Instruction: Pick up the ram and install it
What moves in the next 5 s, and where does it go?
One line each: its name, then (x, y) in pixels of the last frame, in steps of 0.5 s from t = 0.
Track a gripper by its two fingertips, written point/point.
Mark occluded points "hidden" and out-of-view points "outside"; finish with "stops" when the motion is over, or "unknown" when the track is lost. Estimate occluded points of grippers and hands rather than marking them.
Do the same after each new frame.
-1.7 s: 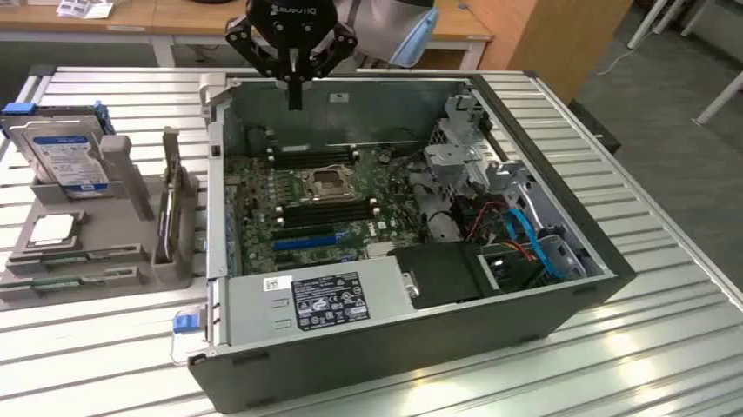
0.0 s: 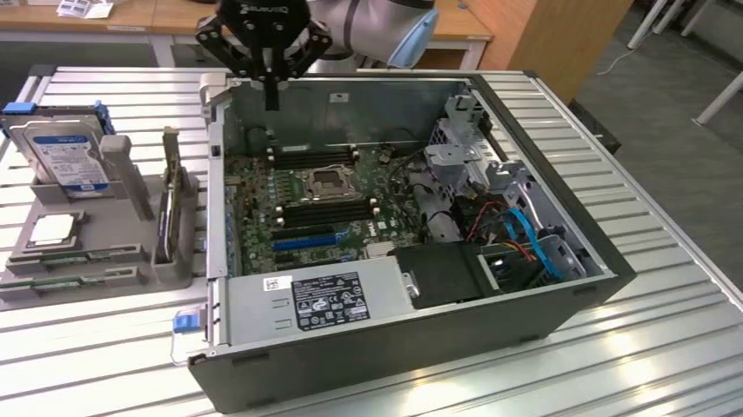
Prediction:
gripper: (271, 104)/(271, 104) (251, 104)/(250, 104) (230, 105)/(229, 105) (208, 105)/(207, 105) (186, 105)/(185, 105) (162, 106)/(162, 106) (138, 106)/(137, 106) (113, 107)/(113, 107) (87, 107)/(87, 107) (61, 108)/(60, 108) (42, 108)/(41, 108)

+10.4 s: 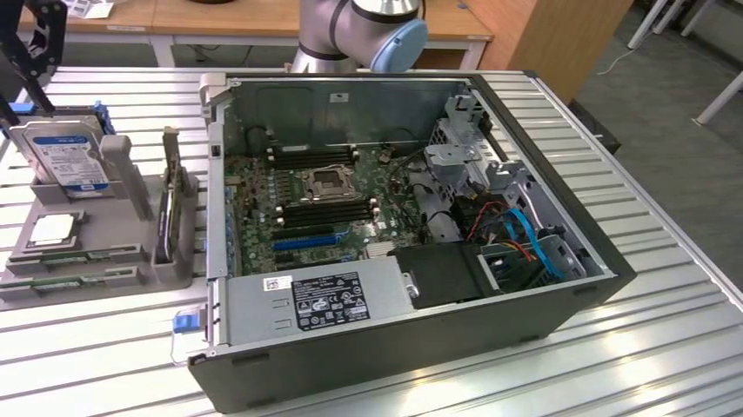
gripper: (46, 105)/(17, 116) (45, 105)/(17, 117) (43, 105)/(17, 118) (42, 106)/(17, 119) (40, 106)/(17, 120) (38, 107)/(18, 122) (37, 107)/(19, 123) (35, 108)/(20, 124) stops

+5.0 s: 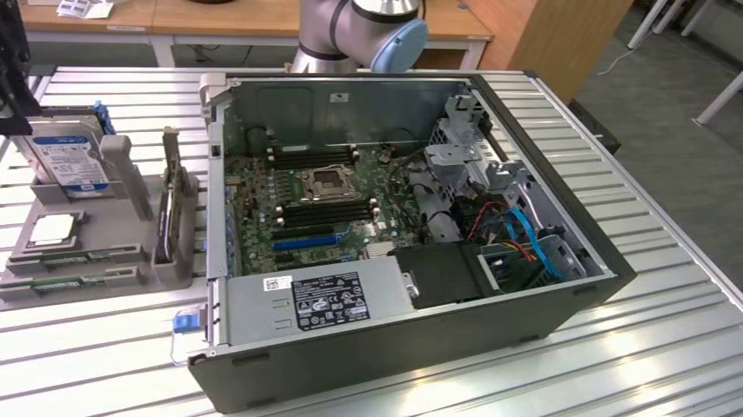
gripper: (31, 112)/(22, 128) (26, 122)/(16, 139) (19, 133)/(9, 152) (19, 143)/(8, 162) (23, 151)/(13, 170) (27, 158)/(18, 177) (31, 165)/(22, 184) (35, 172)/(26, 191) (39, 178)/(31, 197) (44, 184)/(36, 203) (48, 190)/(40, 209)

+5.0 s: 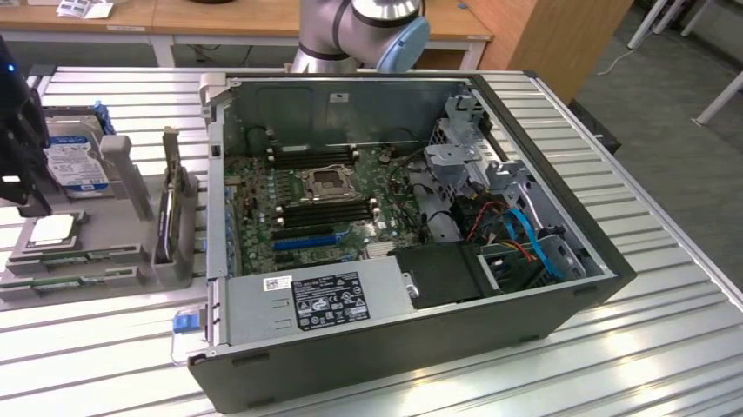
gripper: (48, 190)/(40, 209) (51, 196)/(44, 215) (55, 202)/(48, 220) (59, 207)/(52, 226) (62, 212)/(55, 231) (65, 218)/(59, 236) (67, 226)/(60, 245) (64, 243)/(58, 262) (67, 247)/(61, 266) (69, 251)/(63, 270) (72, 256)/(65, 275)

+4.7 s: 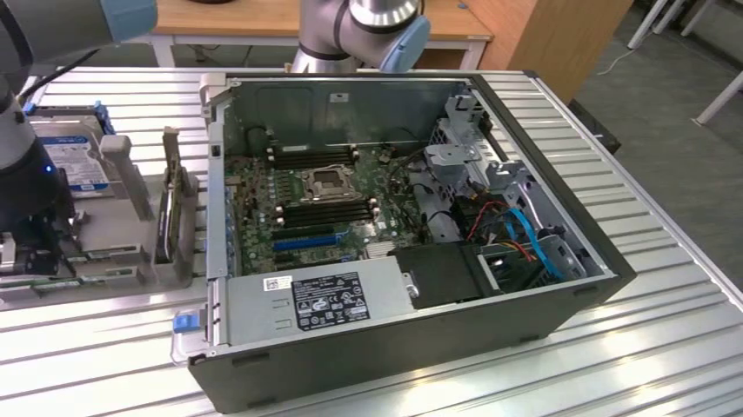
gripper: (70, 253)/(64, 272) (72, 257)/(67, 276) (75, 262)/(69, 280) (77, 266)/(71, 284) (79, 270)/(74, 288) (73, 269)/(67, 287) (71, 268)/(66, 287) (70, 271)/(65, 290) stops

